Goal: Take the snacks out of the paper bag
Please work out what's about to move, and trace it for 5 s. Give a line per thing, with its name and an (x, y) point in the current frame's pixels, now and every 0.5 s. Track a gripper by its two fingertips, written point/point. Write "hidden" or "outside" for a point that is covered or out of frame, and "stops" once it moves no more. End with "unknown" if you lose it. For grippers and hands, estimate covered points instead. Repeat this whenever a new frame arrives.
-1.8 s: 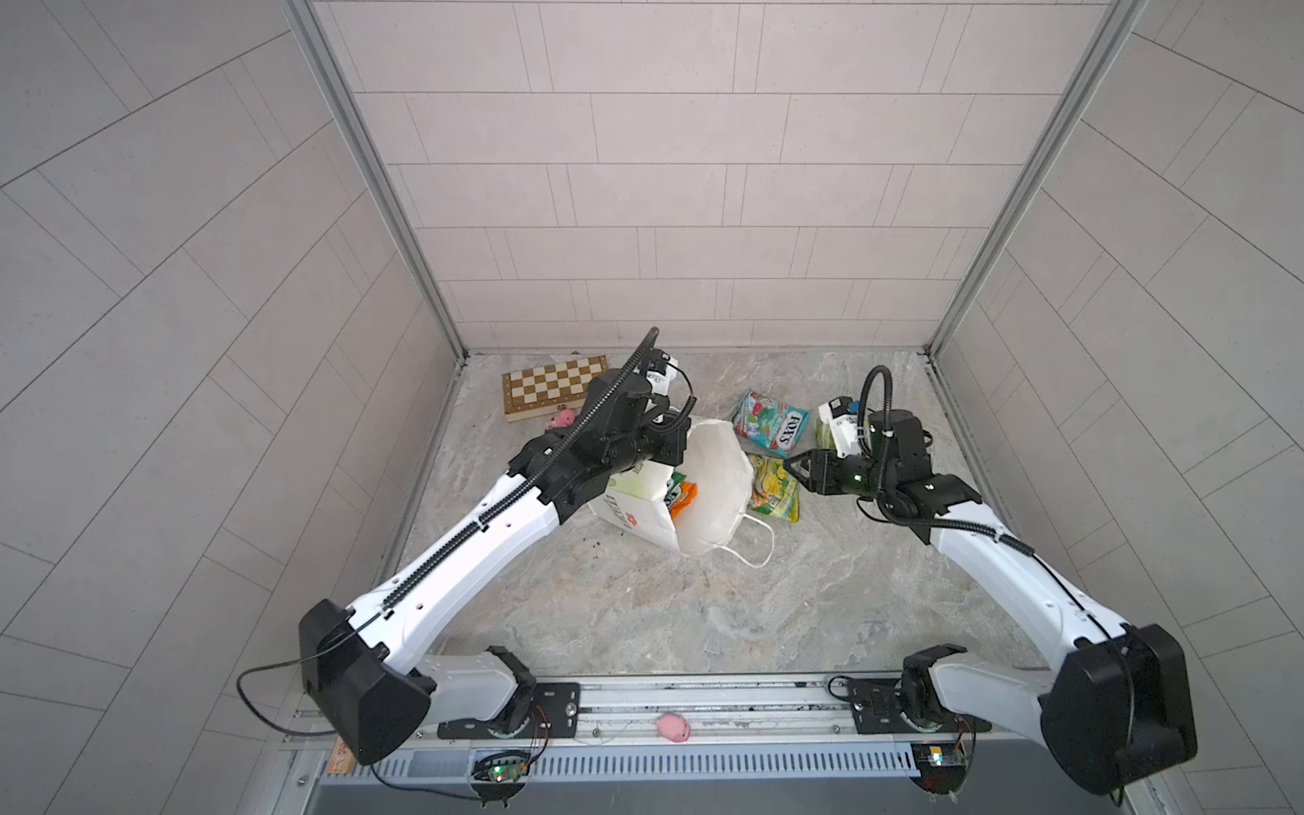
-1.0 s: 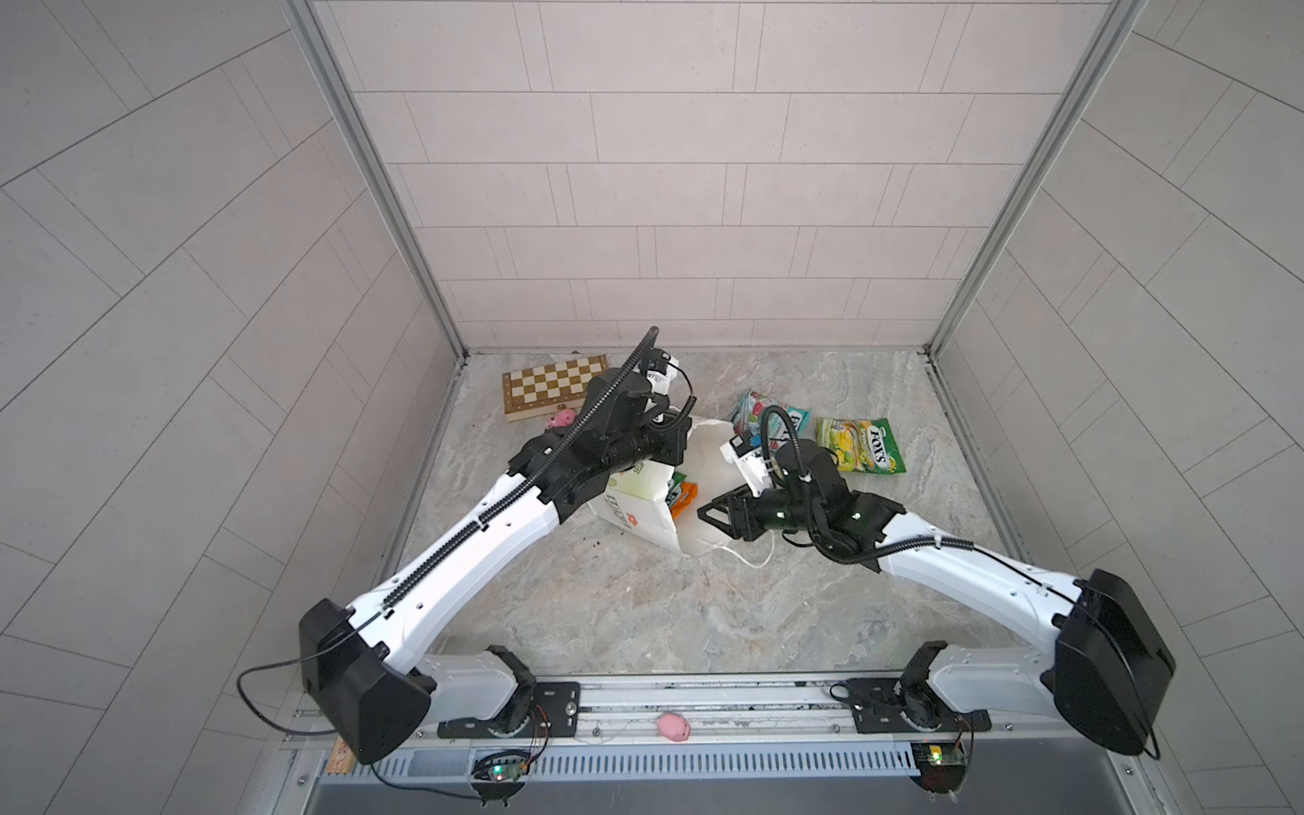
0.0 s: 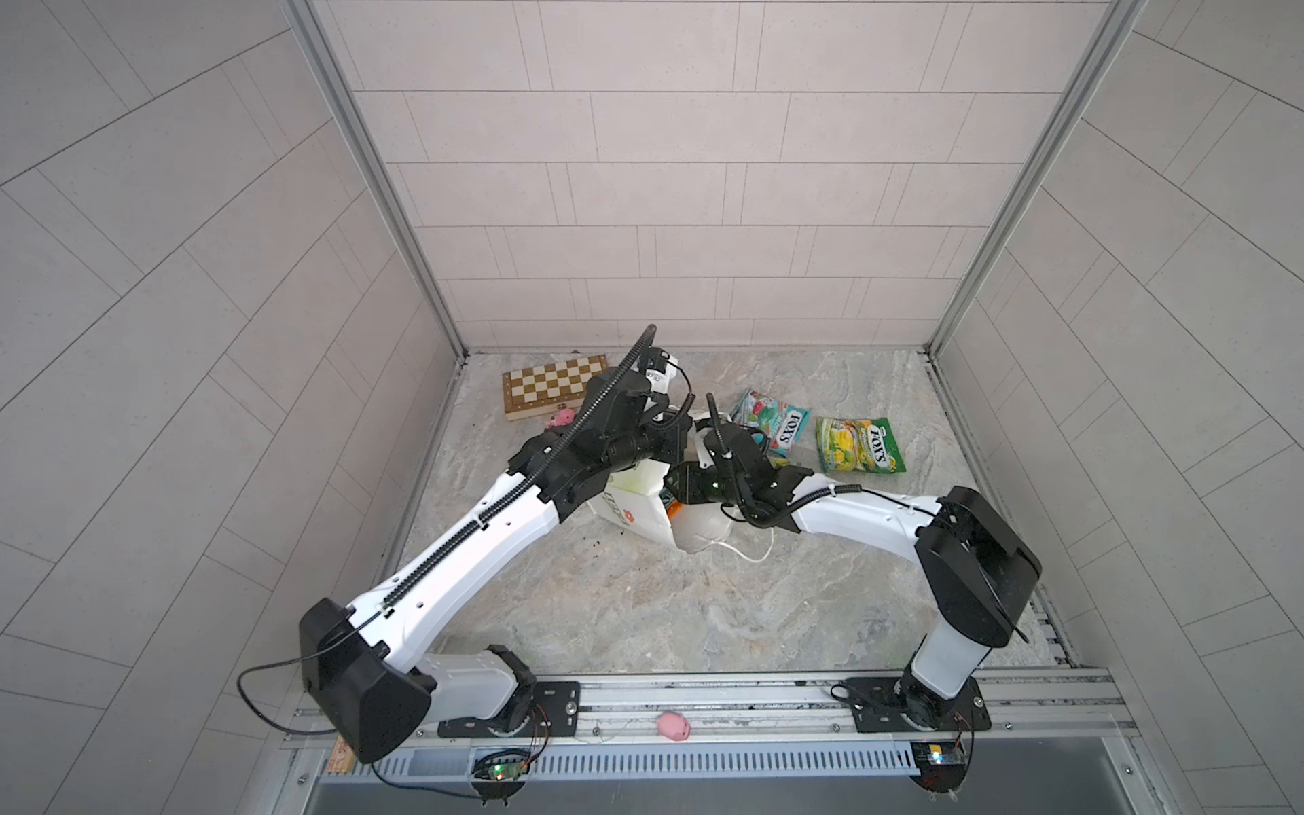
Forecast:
teal candy packet: hidden hidden hidden hidden hidden hidden (744, 460) (780, 454) (820, 471) (836, 498) (831, 509)
right gripper: (656, 479)/(662, 497) (650, 475)/(654, 493) (651, 476)/(654, 488) (654, 478)/(656, 485) (666, 477)/(668, 483) (696, 469)/(699, 475) (733, 458)/(735, 465) (787, 443)/(789, 450) (826, 454)/(827, 460) (838, 477)/(840, 483) (842, 487)/(844, 493)

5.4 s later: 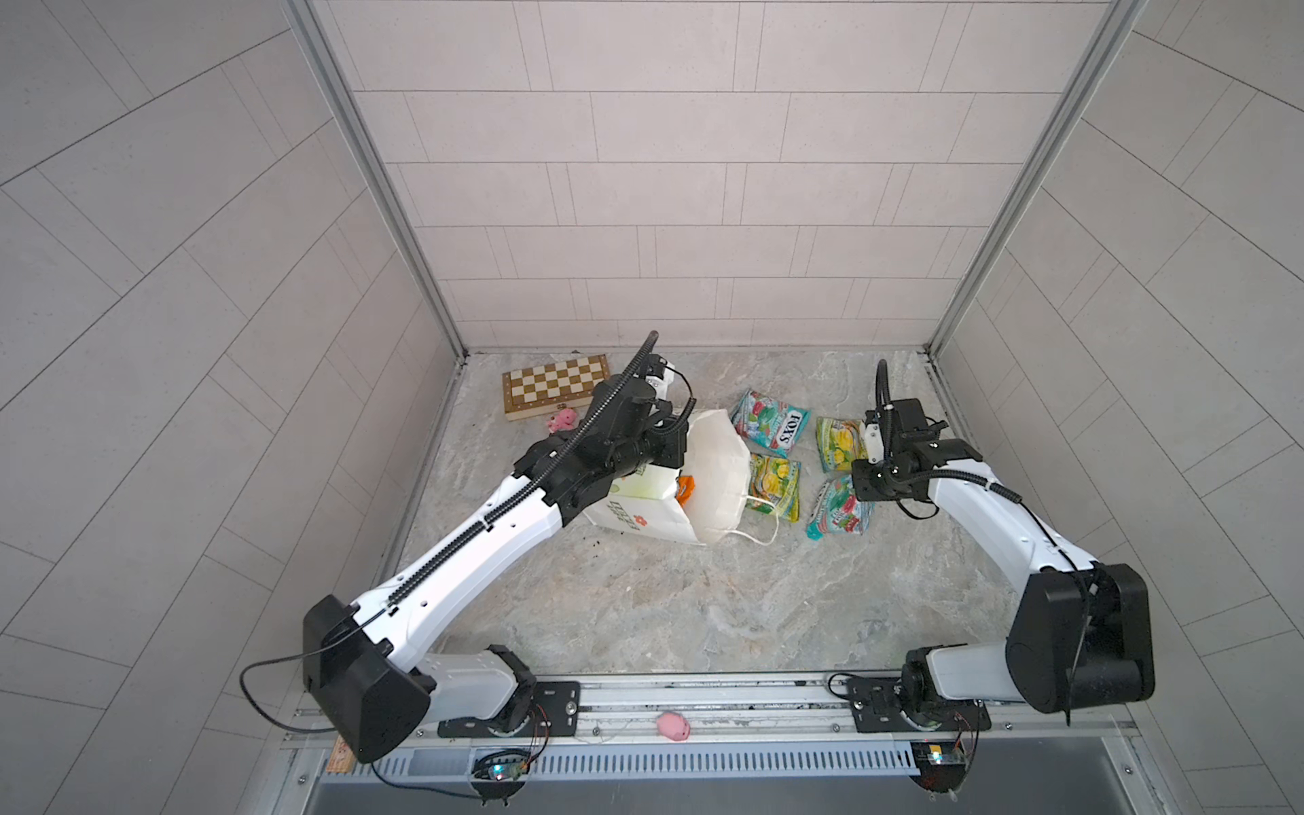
right gripper: (850, 485)/(852, 491) (856, 475)/(868, 481) (808, 477)/(818, 489) (754, 488)/(763, 504) (702, 511)/(714, 526) (680, 515)/(691, 531) (663, 498)/(671, 517) (655, 492)/(661, 510) (650, 491)/(655, 505) (655, 496)/(658, 504) (678, 483)/(680, 489)

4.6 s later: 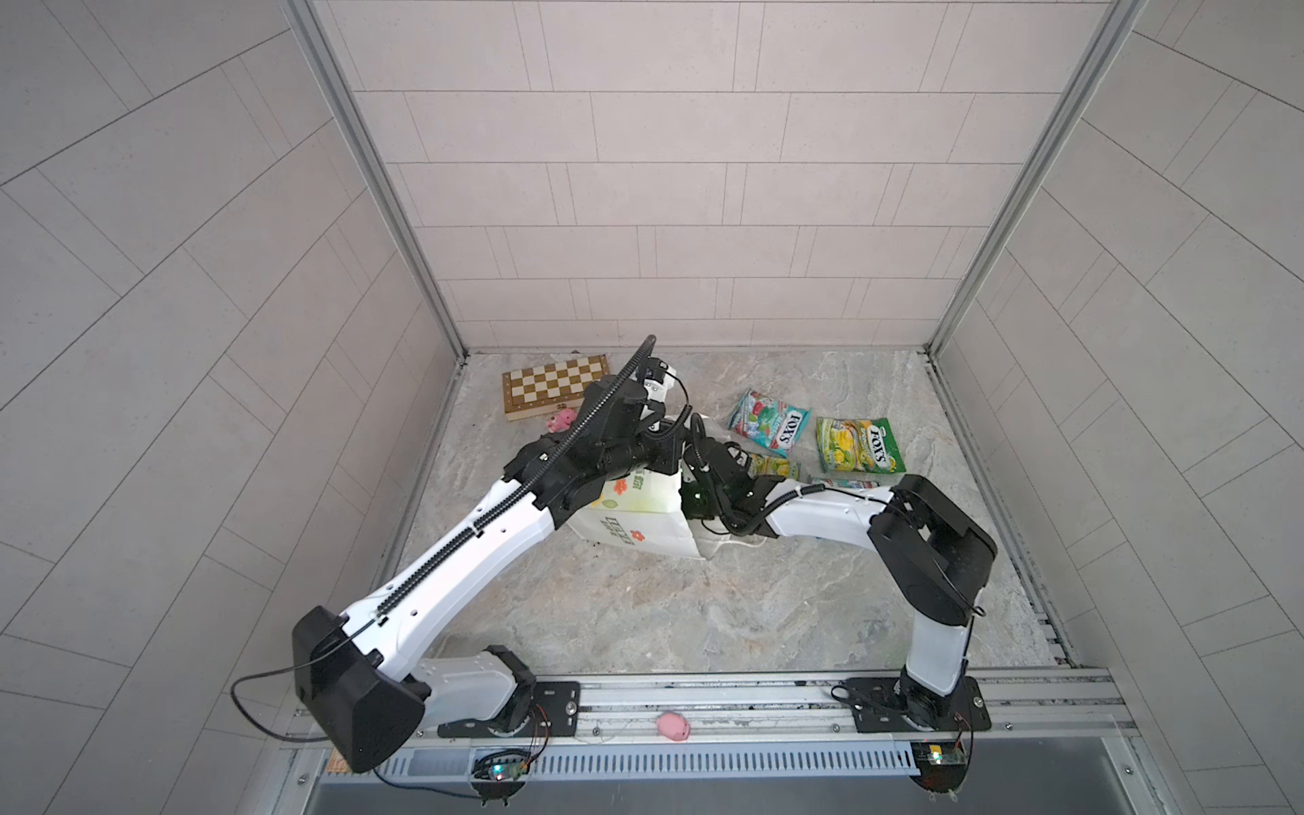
yellow-green candy packet: hidden (678, 490) (715, 484) (749, 476) (783, 485) (809, 503) (800, 547) (792, 570) (809, 575) (825, 575) (835, 579)
right gripper: (656, 497)/(658, 503) (687, 480)/(689, 486) (726, 465)/(728, 471) (758, 455)/(760, 461) (790, 463)/(792, 469) (813, 478)/(815, 484) (804, 518)/(806, 524) (802, 537)/(804, 543) (831, 547)/(834, 556) (842, 539)/(847, 556) (841, 524)/(849, 548)

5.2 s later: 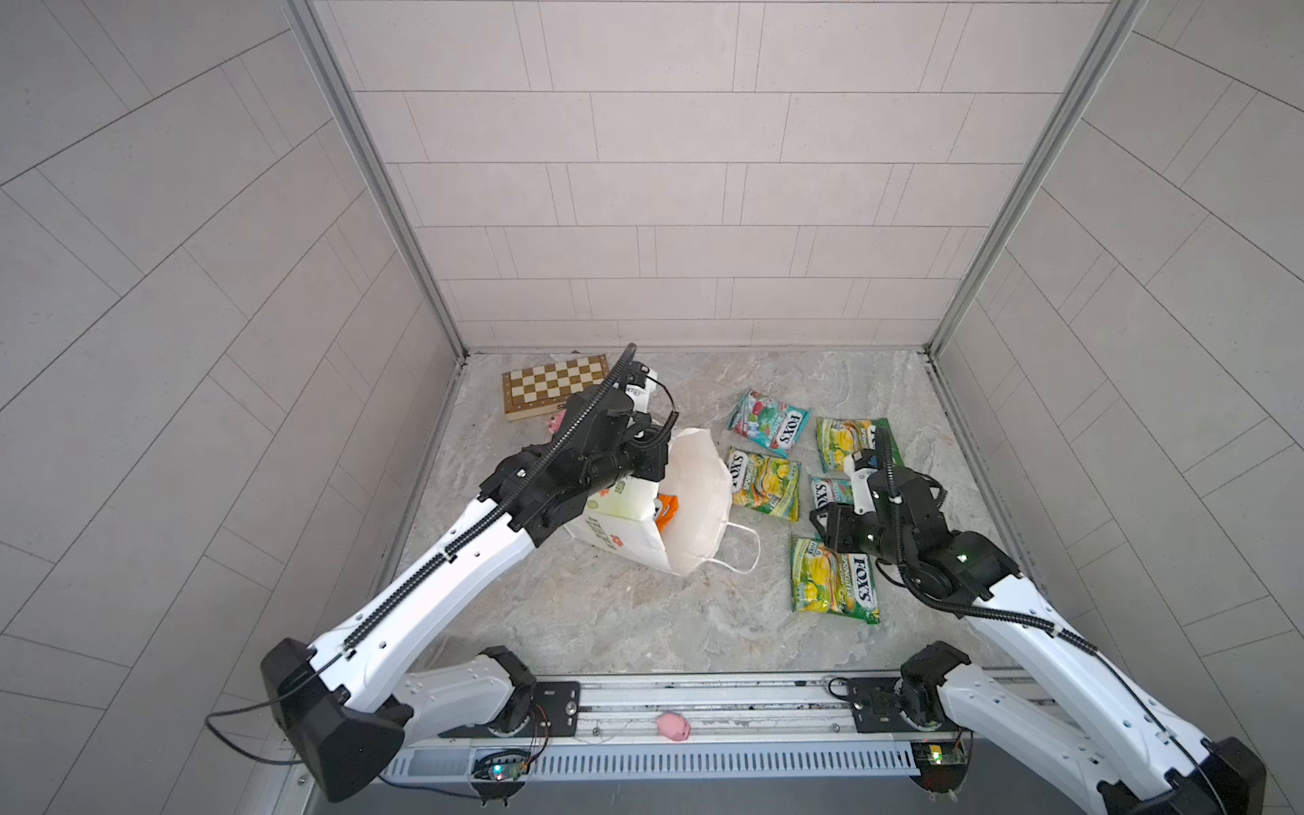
orange candy packet: (648, 509) (650, 511) (650, 511) hidden hidden hidden hidden (670, 495) (687, 484) (709, 457) (769, 430)
right gripper: (809, 513)/(821, 536) (699, 524)/(715, 542) (666, 526)/(681, 544) (648, 511)/(658, 530) (645, 506)/(653, 525) (644, 507)/(650, 520) (649, 509)/(652, 516) (659, 499)/(661, 505) (684, 480)/(686, 486) (707, 450)/(709, 456) (764, 423)/(766, 429)

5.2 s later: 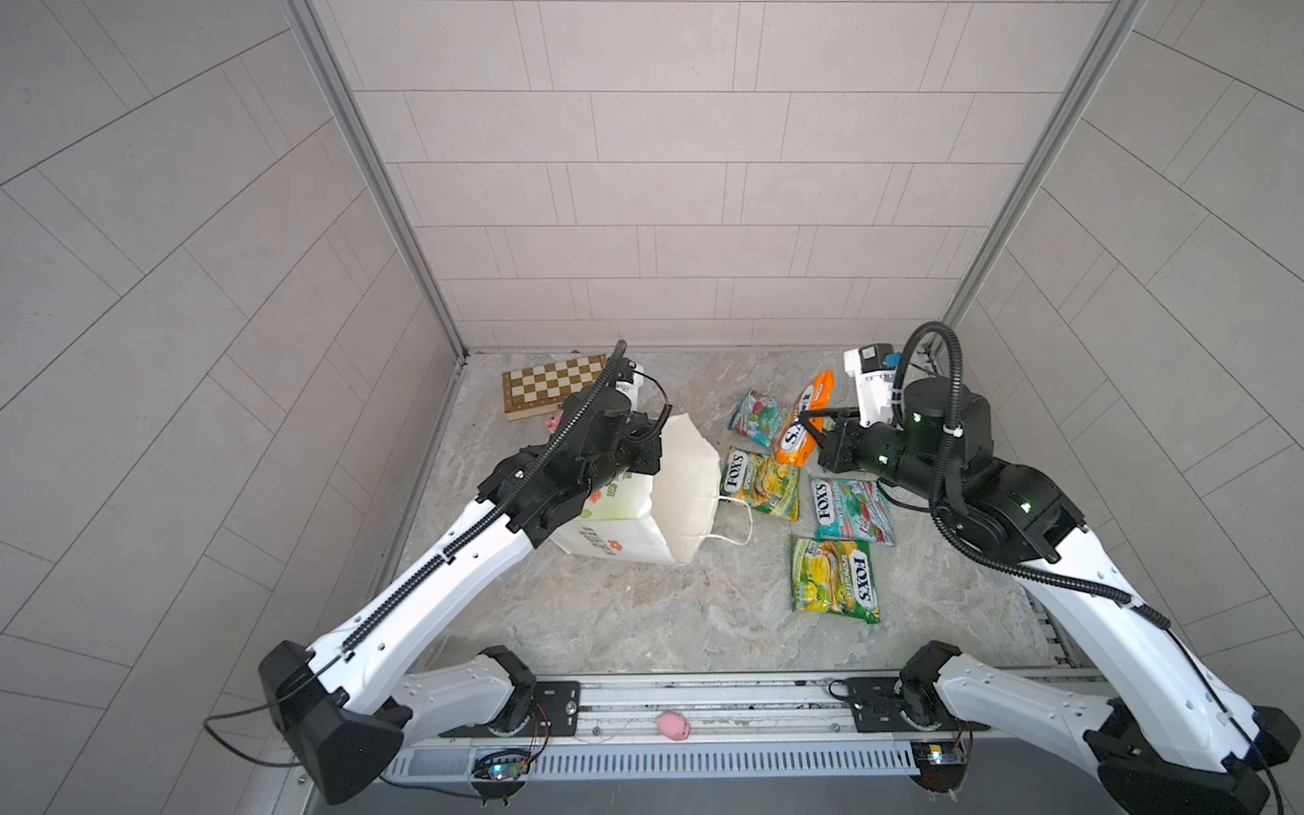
white paper bag: (642, 495) (643, 491) (644, 489) (644, 487) (644, 485) (644, 487) (644, 487) (645, 487) (653, 484) (665, 480) (672, 477)
orange candy packet: (805, 420) (797, 485) (776, 530) (741, 537) (730, 551) (739, 561) stops
left gripper: (656, 471)/(650, 473) (648, 471)/(641, 473) (642, 471)/(636, 473) (638, 471)/(632, 473) (638, 471)/(632, 473) (639, 471)/(633, 473) (640, 471)/(634, 473) (641, 471)/(635, 473) (644, 464)/(638, 467) (647, 453)/(641, 456) (649, 438)/(643, 446)
right gripper: (799, 414)/(801, 420) (796, 477)/(798, 483) (778, 522)/(780, 528) (743, 525)/(745, 531) (749, 540)/(751, 546) (765, 536)/(772, 548) (760, 519)/(771, 535) (751, 506)/(761, 520) (753, 487)/(759, 496) (761, 456)/(765, 464) (762, 427)/(766, 435)

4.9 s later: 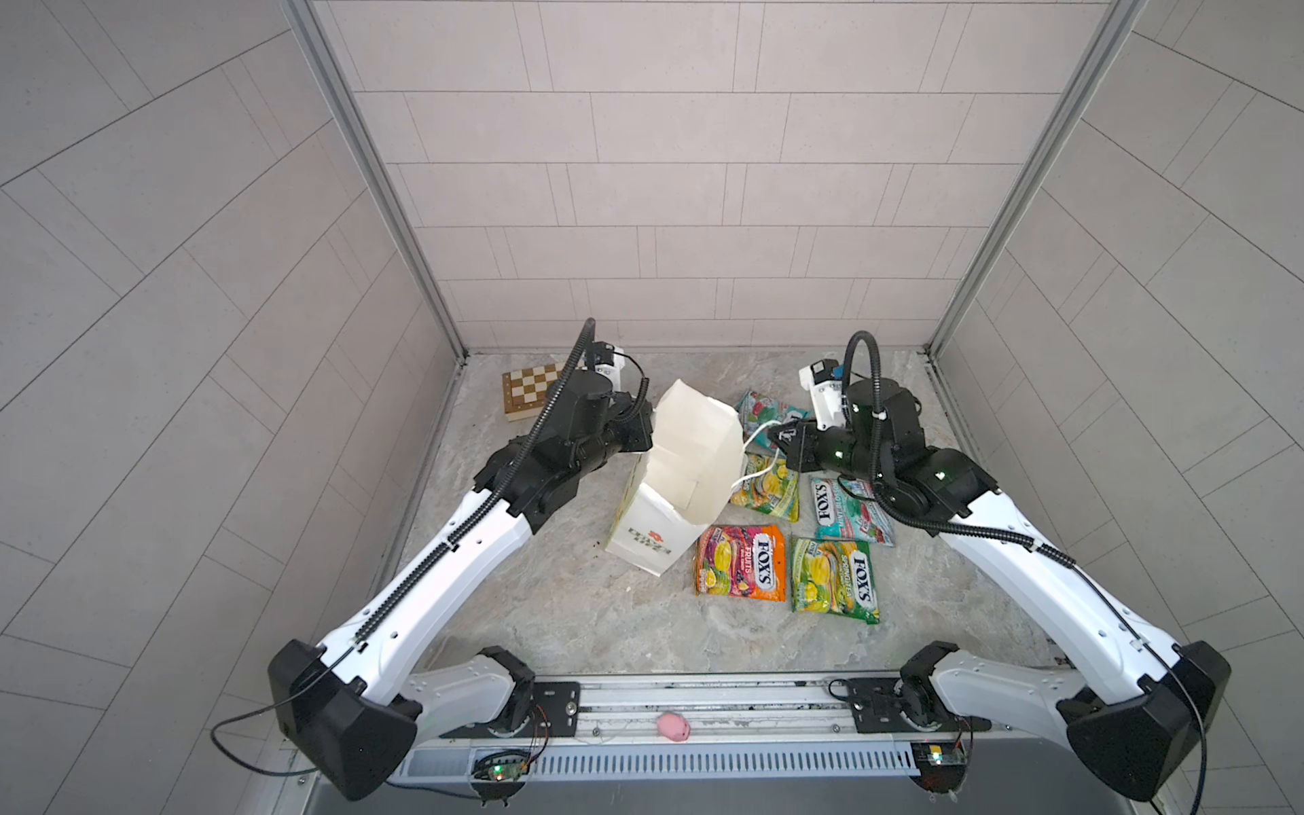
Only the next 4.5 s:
left gripper: (650, 444)/(644, 448) (645, 415)/(641, 436) (633, 389)/(630, 427) (596, 406)/(582, 433) (556, 432)/(530, 441) (551, 457)/(515, 456) (561, 471)/(518, 468) (560, 468)/(515, 464) (559, 459)/(513, 457) (558, 450)/(512, 450)
right gripper: (768, 432)/(770, 438) (739, 406)/(751, 422) (723, 383)/(743, 408) (786, 408)/(809, 424) (862, 444)/(887, 447) (889, 480)/(919, 477) (881, 489)/(918, 486) (868, 480)/(910, 476) (857, 472)/(901, 468) (846, 464)/(892, 460)

